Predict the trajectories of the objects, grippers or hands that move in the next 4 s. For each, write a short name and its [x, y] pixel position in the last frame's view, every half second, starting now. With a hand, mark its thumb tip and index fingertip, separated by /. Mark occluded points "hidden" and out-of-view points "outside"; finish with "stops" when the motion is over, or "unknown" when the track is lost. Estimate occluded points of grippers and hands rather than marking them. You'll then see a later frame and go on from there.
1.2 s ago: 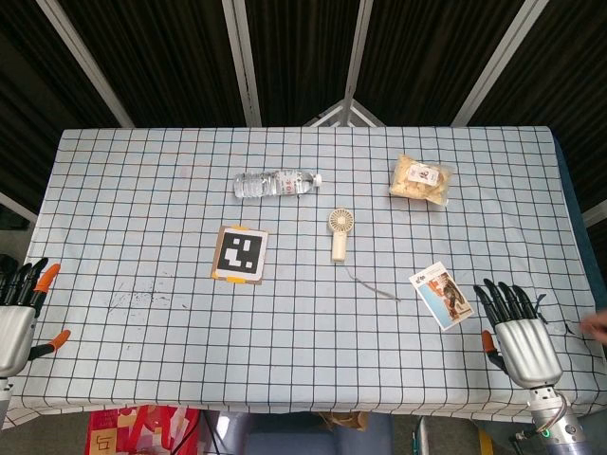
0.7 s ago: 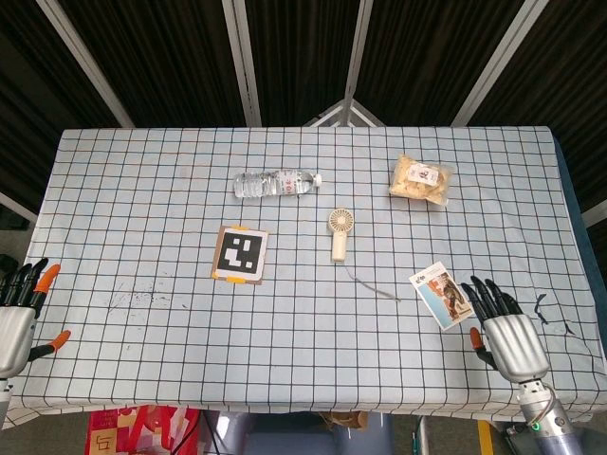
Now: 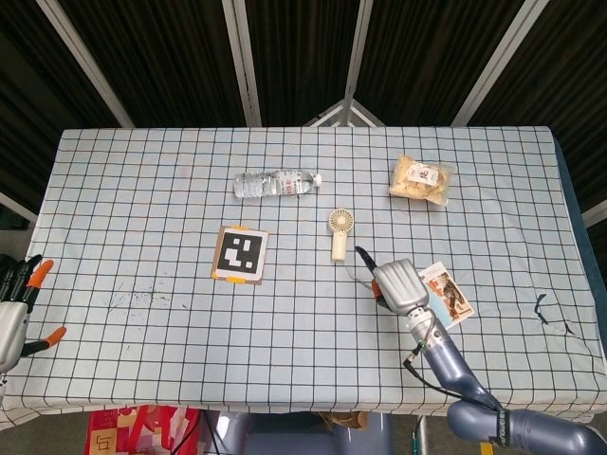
right robot hand: [374, 281]/[357, 247] [358, 267]/[344, 238] [357, 263]/[344, 233] [356, 263]/[342, 233] [355, 264]/[341, 233] [355, 265]/[341, 233] [357, 267]/[342, 234] [357, 268]/[342, 235] [364, 257]/[349, 221]

